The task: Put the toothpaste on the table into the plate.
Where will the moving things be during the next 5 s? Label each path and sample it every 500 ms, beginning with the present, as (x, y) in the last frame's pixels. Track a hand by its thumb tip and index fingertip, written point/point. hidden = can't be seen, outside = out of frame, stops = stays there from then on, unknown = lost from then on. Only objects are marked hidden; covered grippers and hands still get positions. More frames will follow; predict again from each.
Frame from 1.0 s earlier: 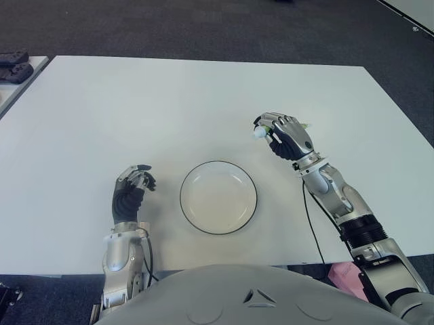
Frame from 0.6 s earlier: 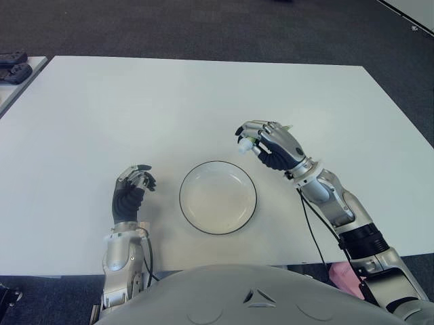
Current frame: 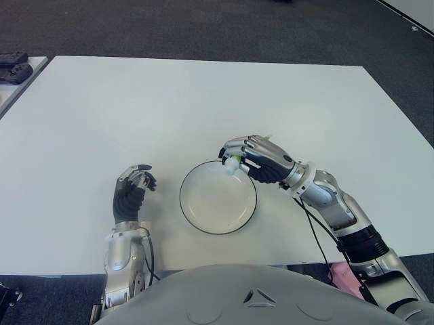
green toothpaste tube: (249, 152) (241, 169) (239, 179) (232, 182) (222, 186) (220, 190) stops
right robot hand: (239, 165)/(223, 162) (233, 183)/(218, 183) (231, 192)/(218, 193) (228, 198)/(213, 188) (225, 206)/(206, 178) (224, 201)/(207, 172) (227, 191)/(216, 156) (238, 174)/(239, 135) (252, 151)/(261, 129) (274, 144)/(271, 135) (284, 148)/(275, 141)

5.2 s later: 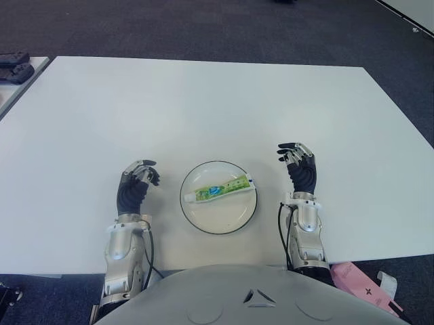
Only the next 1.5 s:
right robot hand: (287, 152)/(278, 146) (286, 159)/(277, 154) (285, 164)/(275, 161) (283, 164)/(274, 162)

